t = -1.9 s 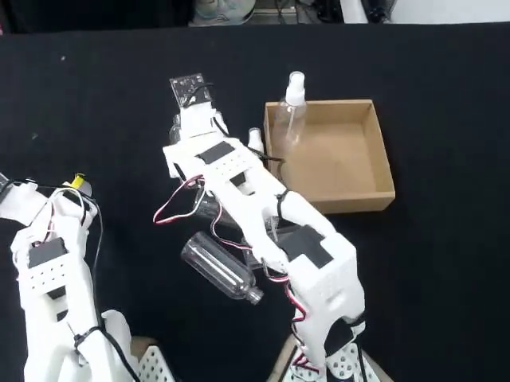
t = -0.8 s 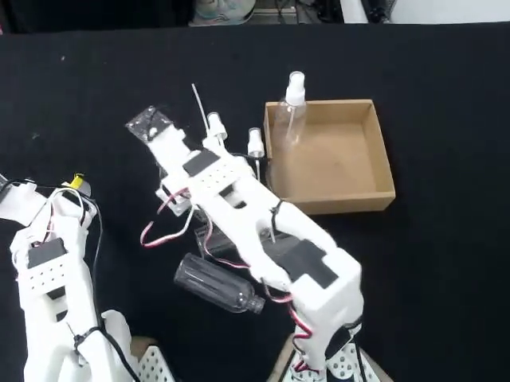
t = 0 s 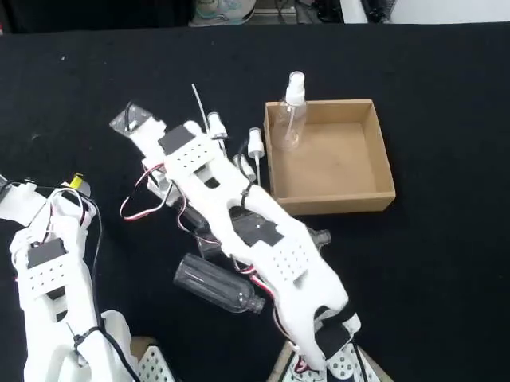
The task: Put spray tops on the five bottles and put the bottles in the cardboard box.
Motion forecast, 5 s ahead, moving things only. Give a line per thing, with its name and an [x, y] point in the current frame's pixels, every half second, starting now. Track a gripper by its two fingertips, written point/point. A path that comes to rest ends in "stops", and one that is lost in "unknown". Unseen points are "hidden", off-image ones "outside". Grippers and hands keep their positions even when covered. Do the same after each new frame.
clear plastic bottle: [178, 192] [183, 189] [284, 188] [318, 184] [316, 188] stops
white spray top: [222, 146] [222, 146] [222, 146] [222, 146] [222, 146] [222, 146] [222, 146] [222, 146] [222, 146] [219, 149] [213, 155]
left gripper: [74, 175]/[80, 176] [74, 175]/[80, 176] [80, 173]/[86, 175] [111, 158]/[118, 160] [140, 120]/[147, 124] [171, 124]/[178, 129] [191, 128]/[199, 132] [201, 124]/[215, 132] [208, 141]/[231, 148] [209, 154]/[232, 159] [205, 153]/[223, 158]
right gripper: [161, 192]/[190, 172] [166, 189]/[197, 169] [263, 180]/[302, 172] [297, 182]/[338, 178] [295, 186]/[336, 182] stops

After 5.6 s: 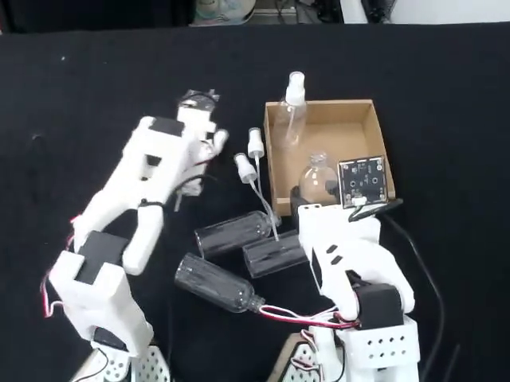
clear plastic bottle: [317, 190] [317, 190] [317, 191] [317, 191] [317, 190] [317, 190] [317, 190] [296, 194] [275, 199] [254, 203] [254, 203]
white spray top: [206, 161] [197, 172] [189, 184] [180, 196] [182, 196] [183, 196] [184, 196] [200, 149] [215, 102] [231, 56] [233, 72]
left gripper: [201, 151]/[212, 158] [195, 162]/[205, 170] [189, 173]/[199, 183] [182, 184]/[192, 195] [186, 189]/[200, 208] [190, 192]/[206, 210] [190, 188]/[201, 197] [198, 135]/[218, 144] [206, 82]/[235, 90] [214, 29]/[252, 37] [220, 48]/[257, 60]
right gripper: [296, 188]/[337, 183] [296, 188]/[337, 184] [296, 189]/[337, 184] [296, 189]/[337, 185] [296, 189]/[337, 185] [296, 189]/[337, 185] [296, 189]/[337, 185] [272, 192]/[313, 181] [248, 195]/[288, 178] [224, 198]/[264, 174] [224, 198]/[264, 174]

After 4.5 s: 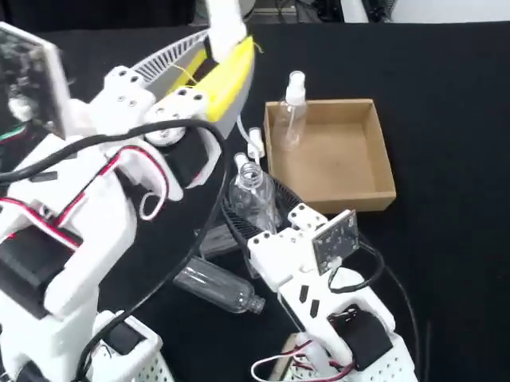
clear plastic bottle: [254, 203] [254, 203] [255, 203] [255, 203] [254, 203] [253, 204] [253, 205] [266, 204] [341, 185] [447, 168] [459, 178]
white spray top: [231, 56] [233, 72] [258, 101] [256, 141] [252, 168] [251, 176] [251, 179] [266, 178] [349, 150] [464, 129] [476, 143]
left gripper: [214, 29]/[252, 37] [220, 48]/[257, 60] [250, 78]/[282, 94] [249, 110]/[284, 127] [225, 104]/[266, 118] [211, 100]/[251, 113] [208, 107]/[248, 121] [193, 112]/[235, 125] [112, 111]/[151, 113] [148, 170]/[156, 172] [158, 180]/[165, 183]
right gripper: [224, 198]/[264, 174] [224, 198]/[264, 174] [224, 199]/[264, 175] [224, 199]/[265, 175] [223, 198]/[263, 175] [222, 198]/[263, 175] [222, 198]/[262, 175] [235, 192]/[278, 172] [315, 163]/[362, 160] [425, 147]/[467, 158] [441, 157]/[477, 173]

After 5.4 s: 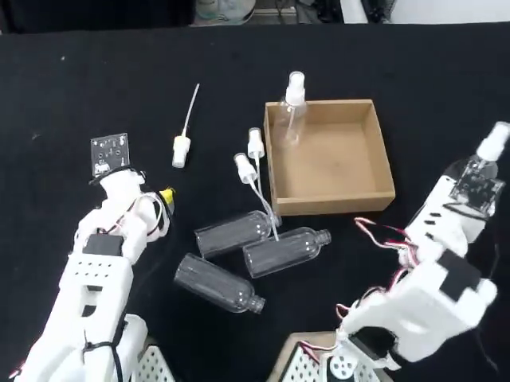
clear plastic bottle: [469, 186] [466, 191] [469, 195] [463, 200] [462, 202] [462, 203] [465, 203] [468, 204] stops
white spray top: [485, 155] [484, 165] [487, 169] [479, 175] [474, 179] [472, 181] [483, 181] [490, 184] [490, 183] [492, 187] [494, 185]
right gripper: [454, 164]/[486, 186] [451, 168]/[484, 191] [453, 171]/[489, 195] [449, 176]/[489, 201] [447, 178]/[494, 205] [449, 177]/[501, 206] [458, 170]/[508, 201] [462, 170]/[508, 204] [467, 174]/[507, 206] [468, 174]/[504, 208] [469, 169]/[499, 202]

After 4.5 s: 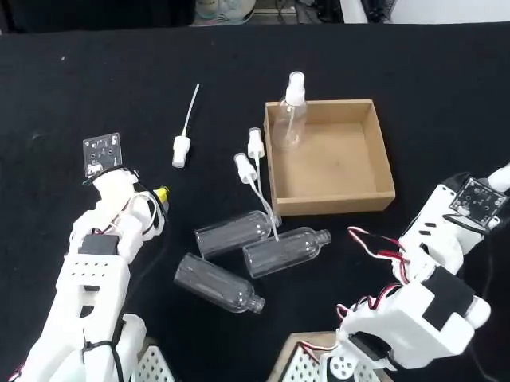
clear plastic bottle: [470, 205] [472, 203] [472, 203] [472, 203] [471, 197] [461, 191] [465, 181] [463, 182] stops
white spray top: [492, 187] [494, 185] [494, 185] [494, 185] [492, 177] [426, 138] [424, 131] [423, 131] stops
right gripper: [468, 174]/[504, 208] [469, 169]/[499, 202] [469, 169]/[499, 202] [469, 169]/[499, 201] [469, 160]/[501, 194] [474, 146]/[505, 168] [452, 156]/[492, 168] [441, 157]/[481, 160] [437, 155]/[470, 151] [427, 146]/[457, 140] [417, 138]/[445, 129]

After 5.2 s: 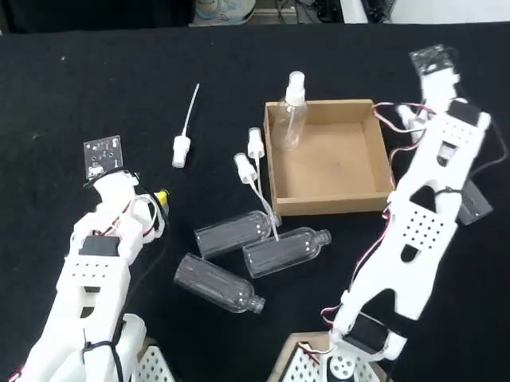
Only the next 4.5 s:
clear plastic bottle: [462, 185] [462, 185] [462, 186] [463, 186] [467, 196] [474, 207] [477, 210] stops
right gripper: [414, 135]/[440, 125] [415, 137]/[441, 125] [415, 139]/[439, 126] [415, 141]/[437, 129] [432, 146]/[452, 138] [449, 155]/[468, 148] [459, 158]/[481, 150] [468, 158]/[492, 148] [456, 184]/[484, 166] [452, 193]/[481, 173]

